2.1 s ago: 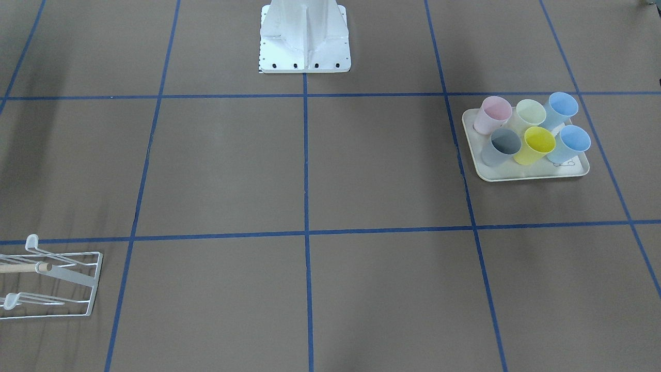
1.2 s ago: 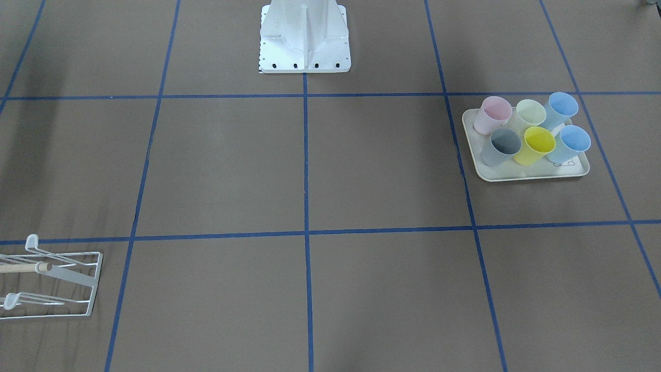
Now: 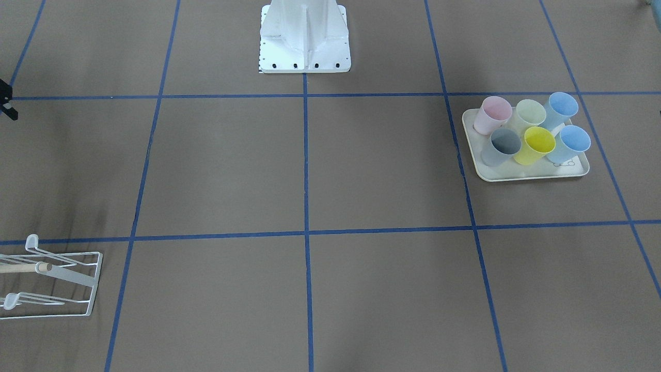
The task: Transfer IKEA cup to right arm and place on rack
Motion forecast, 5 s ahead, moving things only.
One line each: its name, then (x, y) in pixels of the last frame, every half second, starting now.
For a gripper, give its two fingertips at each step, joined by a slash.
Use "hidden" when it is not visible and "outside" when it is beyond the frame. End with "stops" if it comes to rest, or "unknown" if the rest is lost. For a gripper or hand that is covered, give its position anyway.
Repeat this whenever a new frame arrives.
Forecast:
light blue cup: (568, 145) (568, 145) (568, 145) (568, 145) (568, 145) (568, 145) (568, 145) (570, 144) (574, 144) (588, 148) (605, 155)
robot's left gripper: outside outside/(625, 124) (639, 132)/(604, 128) (619, 136)/(586, 132) (608, 139)/(584, 136) (601, 141)/(583, 138) (595, 141)/(580, 139) (587, 144)/(585, 144) (585, 142)/(584, 141) (622, 146)/(621, 146) (646, 157)/(645, 156)
robot's right gripper: (16, 118)/outside (60, 111)/(15, 124) (65, 111)/(20, 123) (65, 110)/(20, 123) (66, 110)/(21, 123) (65, 110)/(21, 123) (65, 110)/(20, 123) (66, 110)/(21, 123) (67, 111)/(22, 124) (73, 116)/(27, 131) (108, 126)/(62, 150)

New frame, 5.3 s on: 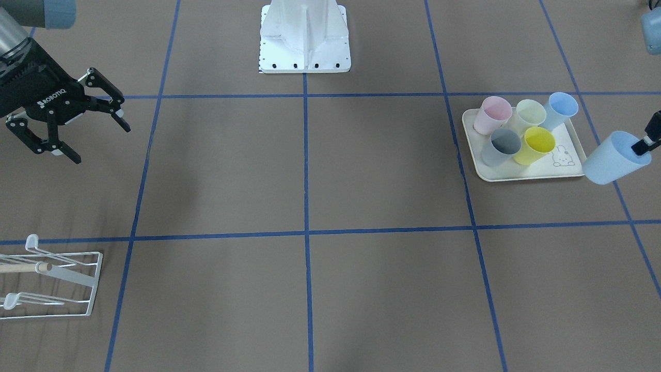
light blue cup: (615, 158) (568, 141) (522, 124) (485, 104) (456, 80) (436, 67) (423, 61) (413, 58) stops
robot's left gripper: (637, 152)/(636, 152) (605, 133)/(605, 133) (552, 115)/(551, 116) (501, 97)/(501, 97) (479, 70)/(479, 70) (456, 57)/(455, 57) (444, 54)/(444, 54) (436, 53)/(436, 53) stops
robot's right gripper: (130, 132)/(84, 161) (203, 157)/(156, 189) (285, 147)/(246, 180) (337, 128)/(307, 163) (363, 110)/(336, 141) (386, 85)/(360, 114) (400, 70)/(375, 99) (404, 65)/(379, 92) (404, 63)/(381, 89) (405, 63)/(384, 87) (405, 62)/(385, 86)

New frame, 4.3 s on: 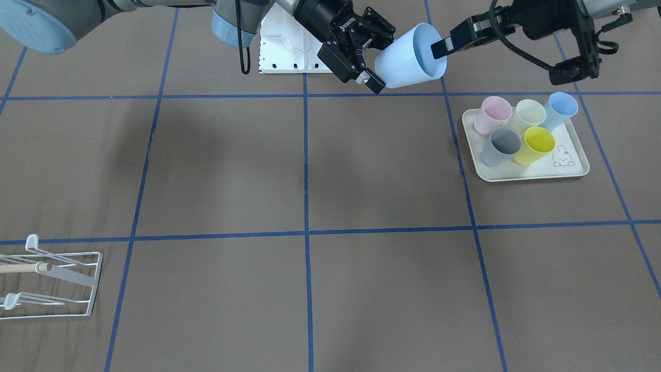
light blue cup: (410, 58) (410, 58) (410, 58) (407, 59) (395, 62) (383, 65) (359, 76) (282, 124) (206, 171) hidden hidden
robot's left gripper: (434, 52)/(433, 53) (433, 53)/(433, 53) (433, 53)/(433, 53) (433, 53)/(432, 53) (437, 48)/(423, 50) (462, 49)/(439, 51) (493, 73)/(472, 75) (544, 116)/(519, 113) (585, 147)/(553, 139) (643, 167)/(597, 156) outside/(621, 151)
robot's right gripper: (404, 63)/(382, 88) (405, 62)/(384, 86) (405, 62)/(385, 85) (404, 67)/(386, 86) (402, 72)/(386, 88) (393, 73)/(377, 89) (358, 86)/(339, 100) (298, 134)/(276, 147) (200, 169)/(176, 183) (99, 193)/(75, 208) outside

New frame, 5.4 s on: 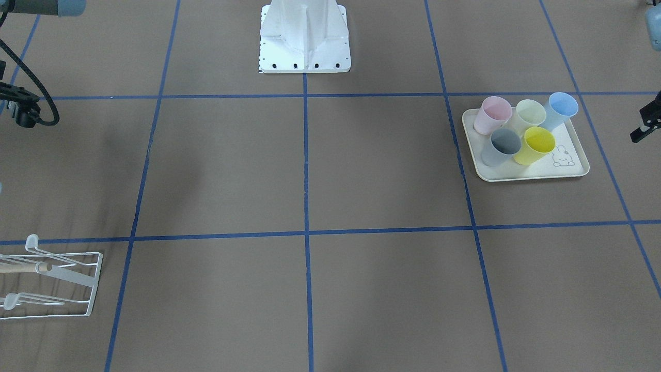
light blue cup: hidden hidden hidden hidden hidden (1, 230) (1, 235) (1, 239) (2, 243) (4, 246) (6, 249)

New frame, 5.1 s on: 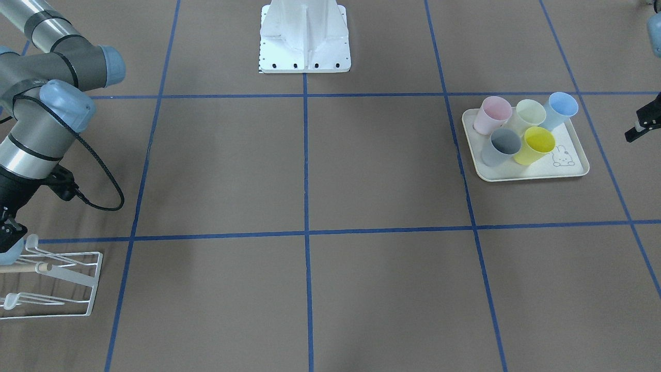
yellow cup: (534, 146) (534, 146) (534, 146) (534, 146) (534, 146) (534, 146) (534, 146) (534, 146) (533, 146) (534, 147) (550, 153)
robot's left gripper: outside/(629, 139) outside/(629, 139) outside/(629, 139) outside/(628, 135) (652, 145)/(611, 127) (640, 150)/(597, 139) (603, 149)/(564, 141) (579, 150)/(542, 143) (570, 150)/(540, 144) (549, 145)/(546, 145) (560, 145)/(559, 145)
robot's right gripper: outside outside outside outside (9, 210)/(3, 241) (77, 183)/(37, 209) (132, 164)/(79, 186) (167, 154)/(117, 175) (172, 152)/(122, 174) stops

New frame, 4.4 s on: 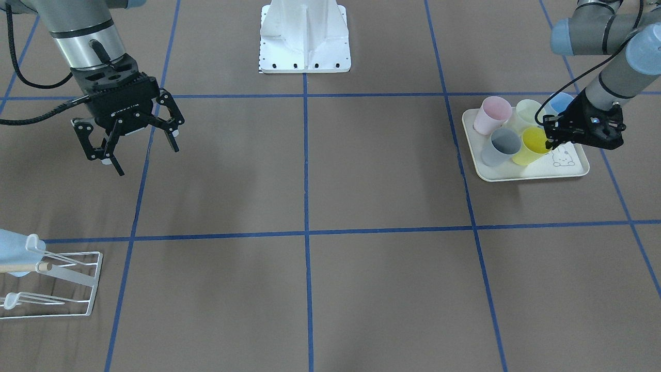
yellow cup: (532, 146) (548, 152) (563, 158) (550, 154) (509, 141) (471, 126) (441, 107) (410, 88) (390, 78) (383, 78) (381, 78)
robot's left gripper: (551, 147)/(547, 146) (554, 144)/(553, 144) (591, 152)/(590, 152) (578, 155)/(577, 155) (530, 134)/(529, 134) (491, 115)/(490, 115) (451, 88)/(450, 88) (431, 73)/(430, 73) (413, 71)/(412, 71) (408, 71)/(407, 71) (406, 71)/(405, 71)
robot's right gripper: (174, 151)/(125, 173) (175, 150)/(126, 172) (179, 150)/(131, 171) (207, 145)/(162, 169) (257, 143)/(214, 171) (310, 147)/(276, 177) (350, 131)/(322, 160) (366, 115)/(338, 141) (377, 102)/(349, 128) (380, 99)/(353, 124) (383, 92)/(357, 116)

